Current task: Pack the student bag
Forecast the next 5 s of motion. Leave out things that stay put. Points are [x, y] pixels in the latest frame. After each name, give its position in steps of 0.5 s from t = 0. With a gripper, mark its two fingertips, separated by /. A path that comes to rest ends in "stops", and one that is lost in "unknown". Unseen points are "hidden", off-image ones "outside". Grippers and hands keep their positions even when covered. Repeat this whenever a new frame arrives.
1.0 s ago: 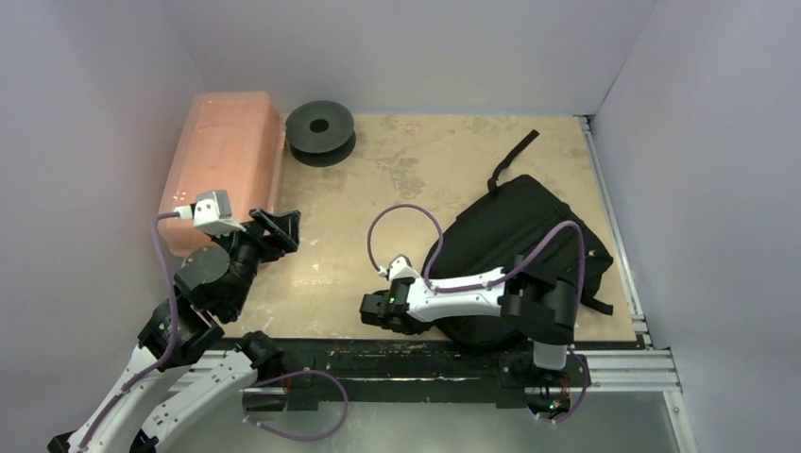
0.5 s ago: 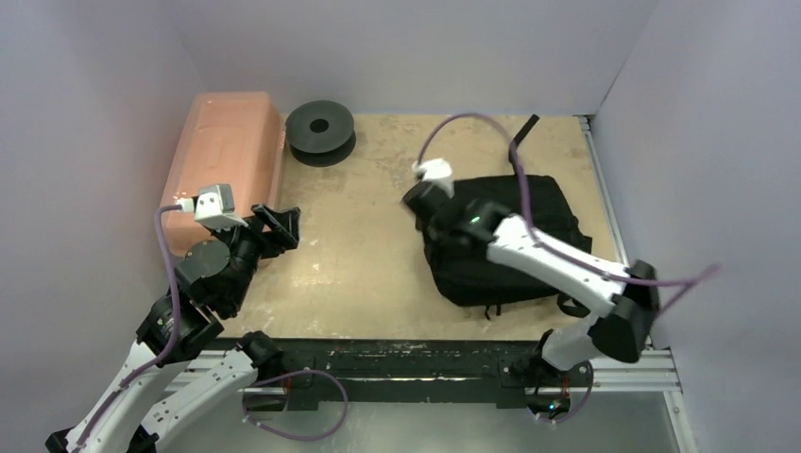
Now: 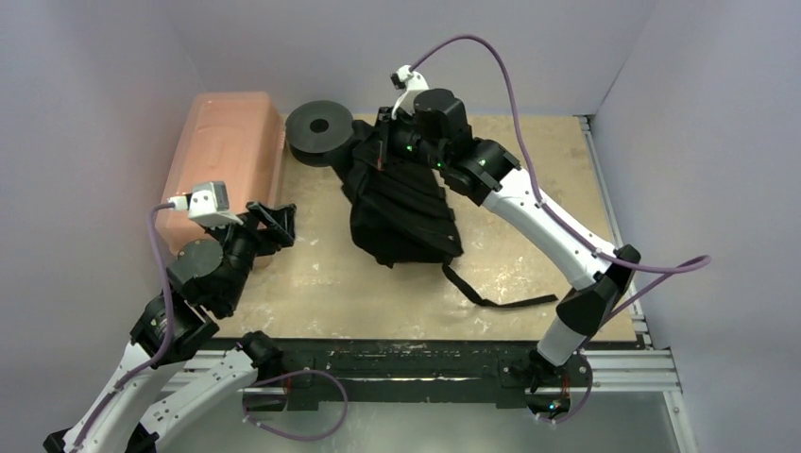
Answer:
black backpack: [398, 199] [438, 158] [452, 153] [453, 154] [451, 150] [425, 138] [378, 141] [384, 139] [385, 139] [375, 136] [407, 140]
robot's left gripper: [264, 209]/[293, 204] [267, 207]/[297, 202] [288, 204]/[317, 202] [299, 206]/[327, 205] [304, 207]/[332, 207] [322, 206]/[353, 207] [326, 196]/[357, 194] [257, 205]/[288, 199] [258, 211]/[289, 204] [271, 207]/[302, 201] [278, 205]/[308, 201]
robot's right gripper: [359, 146]/[359, 146] [496, 91]/[496, 91] [488, 98]/[488, 98] [490, 98]/[511, 103] [485, 87]/[512, 92] [490, 98]/[491, 98] [411, 156]/[442, 149] [332, 158]/[359, 134] [356, 145]/[357, 144] [375, 116]/[375, 116] [441, 125]/[441, 125]

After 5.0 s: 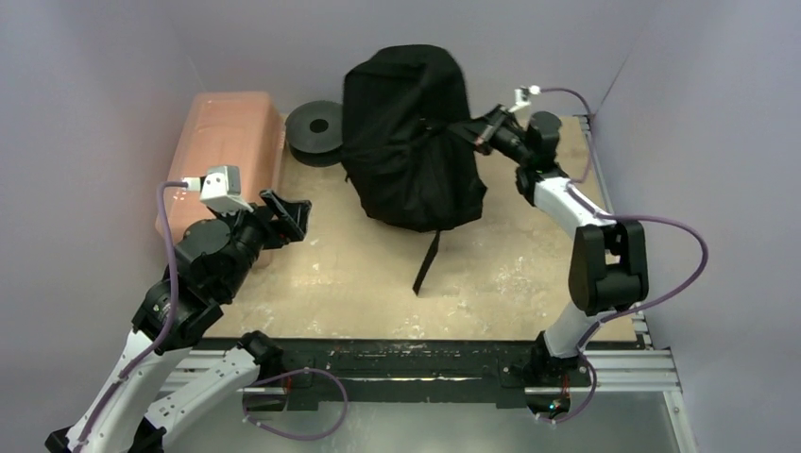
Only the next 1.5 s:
black backpack: [411, 140] [478, 169] [492, 177] [492, 179]
robot's left gripper: [278, 205]/[309, 201] [289, 203]/[319, 200] [295, 200]/[325, 197] [257, 187]/[291, 185]
robot's right gripper: [450, 126]/[451, 126] [527, 168]/[535, 177] [553, 123]/[591, 137] [554, 113]/[596, 118]

